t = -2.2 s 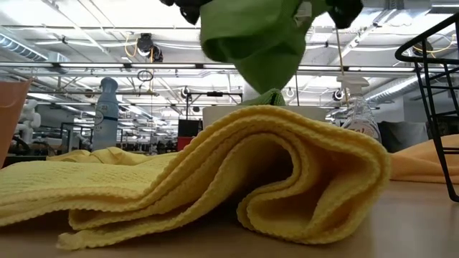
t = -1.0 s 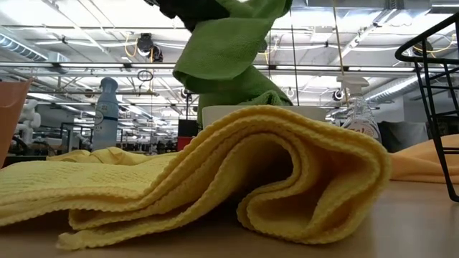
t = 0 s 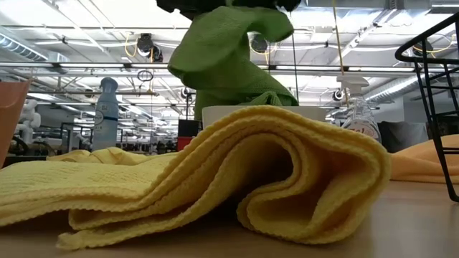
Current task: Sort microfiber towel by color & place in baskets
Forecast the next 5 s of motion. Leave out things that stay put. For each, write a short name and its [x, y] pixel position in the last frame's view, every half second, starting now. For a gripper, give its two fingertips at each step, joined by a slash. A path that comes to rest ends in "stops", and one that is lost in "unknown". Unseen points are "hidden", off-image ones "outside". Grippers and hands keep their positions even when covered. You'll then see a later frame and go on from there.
green microfiber towel: [231, 66] [235, 66] [262, 60] [255, 86] [252, 112] [268, 112] [284, 105] [277, 101] [272, 96] [268, 107] [262, 127]
robot's left gripper: [225, 8]/[224, 7] [227, 18]/[225, 16] [219, 34]/[217, 22] [202, 50]/[199, 39] [202, 73]/[200, 66] [204, 70]/[202, 62] [204, 69]/[202, 61] [232, 76]/[231, 76] [234, 109]/[234, 114] [249, 91]/[250, 92] [221, 103]/[222, 104]
robot's right gripper: [235, 9]/[230, 30] [241, 35]/[241, 36] [275, 7]/[275, 7] [258, 89]/[258, 89] [262, 125]/[262, 125] [272, 122]/[275, 122] [280, 106]/[282, 107] [266, 93]/[269, 99] [275, 57]/[271, 67] [259, 84]/[259, 84] [256, 138]/[256, 138]

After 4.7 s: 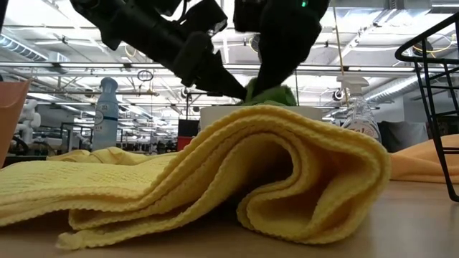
green microfiber towel: [267, 113] [260, 136] [257, 138] [257, 138] [257, 139] [257, 139] [257, 139] [256, 139] stops
robot's left gripper: [247, 94]/[248, 94] [196, 99]/[196, 98] [188, 88]/[186, 87] [184, 91]/[182, 90] [183, 93]/[180, 92] [183, 93]/[180, 92] [183, 93]/[180, 92] [180, 96]/[177, 95] [177, 99]/[175, 99] [149, 127]/[145, 130] [147, 155]/[143, 163]
robot's right gripper: [254, 104]/[254, 104] [257, 151]/[257, 151] [255, 148]/[255, 148] [263, 113]/[263, 114] [256, 156]/[256, 156] [264, 130]/[263, 131] [290, 96]/[285, 103] [271, 139]/[271, 139] [269, 116]/[269, 116] [275, 76]/[275, 78] [270, 29]/[271, 34]

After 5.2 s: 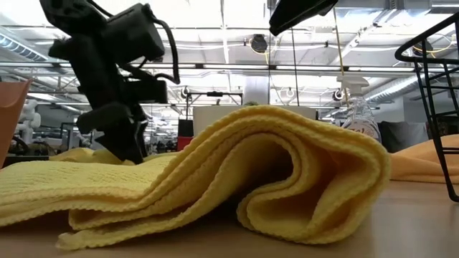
smooth yellow cloth: [115, 161] [123, 150] [139, 97] [152, 32] [130, 20] [143, 16] [164, 15] [161, 11] [159, 5] hidden hidden
robot's left gripper: [149, 166]/[145, 171] [145, 163]/[145, 163] [164, 52]/[163, 52] outside outside outside outside outside outside outside outside
robot's right gripper: [273, 27]/[273, 33] [276, 23]/[276, 29] [249, 10]/[252, 17] [206, 30]/[214, 33] outside outside outside outside outside outside outside

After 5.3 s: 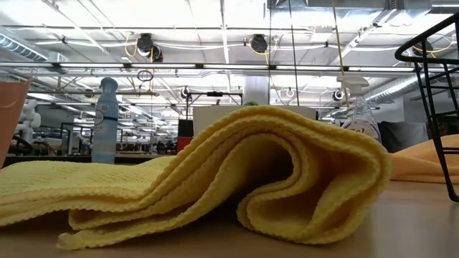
textured yellow towel: [212, 181] [212, 181] [212, 181] [212, 181] [212, 181] [212, 181] [212, 181] [212, 181] [212, 181] [229, 157] [247, 134]
robot's left gripper: outside outside outside outside outside outside [185, 13]/outside [235, 49]/[199, 18] [261, 116]/[237, 116] [268, 218]/[257, 252] [251, 200]/[249, 203]

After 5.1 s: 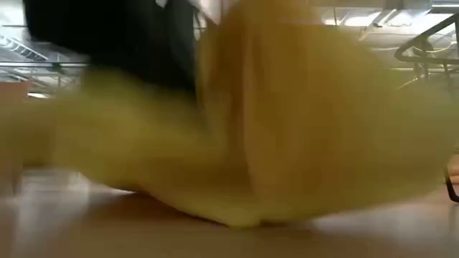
textured yellow towel: [251, 129] [209, 39] [178, 10] [146, 7] hidden hidden hidden hidden hidden hidden hidden
robot's left gripper: [244, 123]/[241, 123] outside outside outside outside outside outside outside outside outside outside

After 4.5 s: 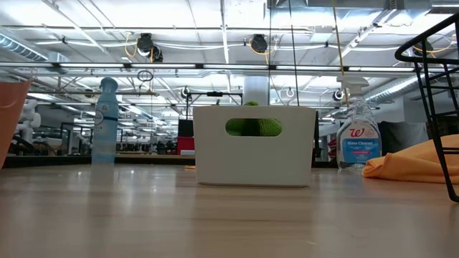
orange towel: [425, 162] [425, 162] [425, 162] [424, 163] [422, 164] [402, 146] [342, 81] [295, 19] [285, 2] [283, 3] [278, 7]
robot's right gripper: outside outside [379, 73]/[378, 72] [415, 138]/[412, 134] outside [419, 178]/[420, 177] [320, 67]/[320, 68] outside outside outside outside

